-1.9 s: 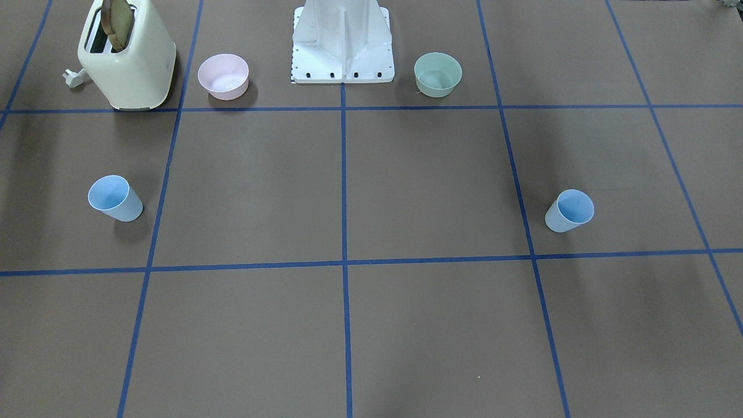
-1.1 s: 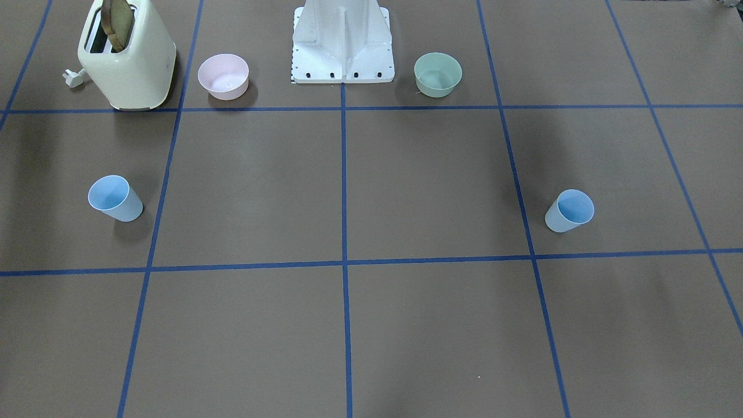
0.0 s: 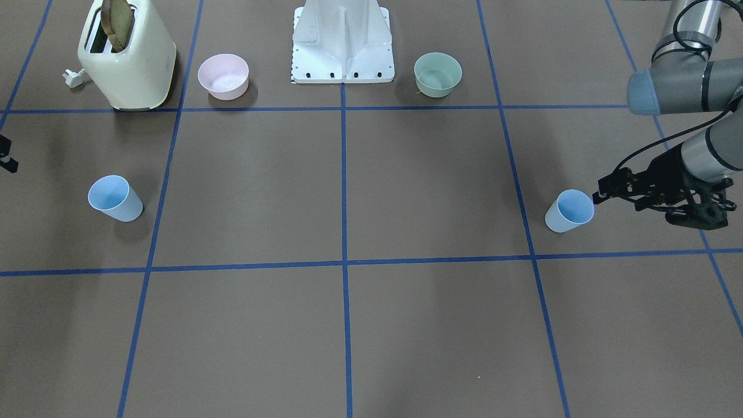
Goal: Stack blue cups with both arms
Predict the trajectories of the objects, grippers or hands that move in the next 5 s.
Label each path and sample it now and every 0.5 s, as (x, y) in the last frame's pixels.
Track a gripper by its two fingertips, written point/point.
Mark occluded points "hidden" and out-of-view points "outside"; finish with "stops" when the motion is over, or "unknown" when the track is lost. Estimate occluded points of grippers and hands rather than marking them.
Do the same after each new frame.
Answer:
light blue cup: (569, 210) (569, 210) (569, 210) (567, 208) (561, 203) (524, 200) (474, 194) (420, 181) (367, 167) (346, 163) (339, 161)
robot's left gripper: (633, 207)/(594, 200) (620, 213)/(584, 207) (608, 210)/(578, 205) (595, 206)/(571, 202) (574, 205)/(573, 205) (555, 205)/(554, 204) (478, 192)/(477, 192) (414, 176)/(413, 177) (372, 161)/(371, 161) (359, 158)/(358, 158) (353, 157)/(352, 157)
robot's right gripper: (17, 169)/outside (57, 168)/(10, 178) (76, 174)/(31, 183) (82, 179)/(37, 188) (94, 188)/(50, 197) (108, 199)/(63, 208) (112, 201)/(71, 210) (106, 198)/(67, 206) (103, 198)/(75, 204) (110, 197)/(84, 203) (103, 201)/(101, 202)

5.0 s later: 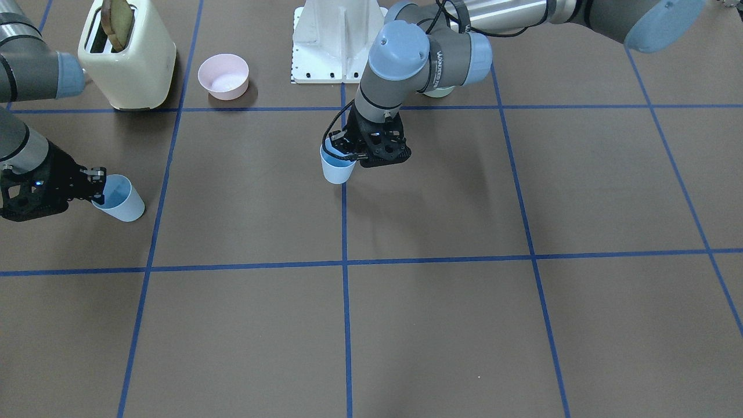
light blue cup: (339, 161) (344, 167) (349, 173) stops
light blue cup: (118, 199) (137, 198) (155, 198) (170, 197) (181, 196) (205, 190) (235, 182) (265, 174) (296, 165) (327, 156) (341, 154)
robot's left gripper: (353, 157)/(352, 157) (357, 161)/(356, 161) (366, 171)/(365, 171) (365, 174)/(363, 174) (360, 172)/(359, 172) (370, 170)/(343, 172) (396, 172)/(356, 174) (446, 191)/(405, 189) (509, 213)/(467, 206) (549, 226)/(507, 216) (552, 226)/(510, 216)
robot's right gripper: (103, 201)/(101, 202) (113, 201)/(111, 202) (140, 201)/(138, 202) (152, 201)/(150, 201) (162, 200)/(161, 201) (172, 199)/(170, 200) (206, 192)/(205, 192) (258, 175)/(256, 175) (297, 166)/(296, 166) (318, 158)/(316, 158) (324, 156)/(323, 156)

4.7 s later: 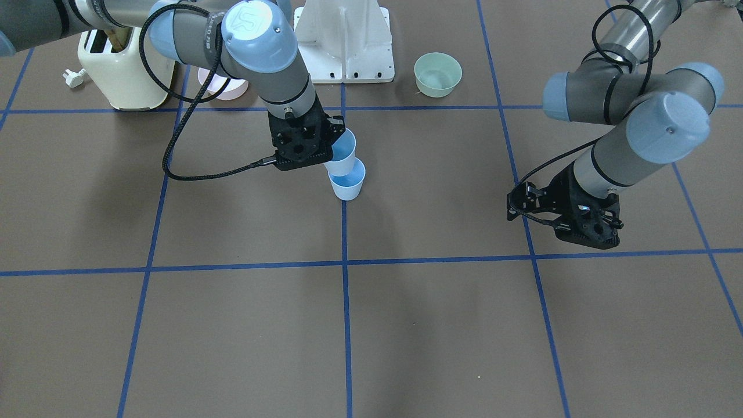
light blue cup: (340, 152) (342, 155) (345, 158) (346, 161) (346, 166) (346, 171) stops
robot's left gripper: (552, 226)/(509, 216) (552, 227)/(510, 217) (552, 227)/(510, 217) (552, 227)/(510, 217) (553, 227)/(511, 217) (587, 235)/(542, 224) (666, 241)/(616, 227) (734, 232)/(684, 218) outside outside outside
robot's right gripper: (321, 156)/(320, 156) (326, 157)/(324, 158) (330, 160)/(329, 160) (331, 163)/(329, 163) (348, 165)/(324, 170) (322, 179)/(276, 187) (212, 225)/(163, 225) (78, 244)/(27, 241) outside outside outside

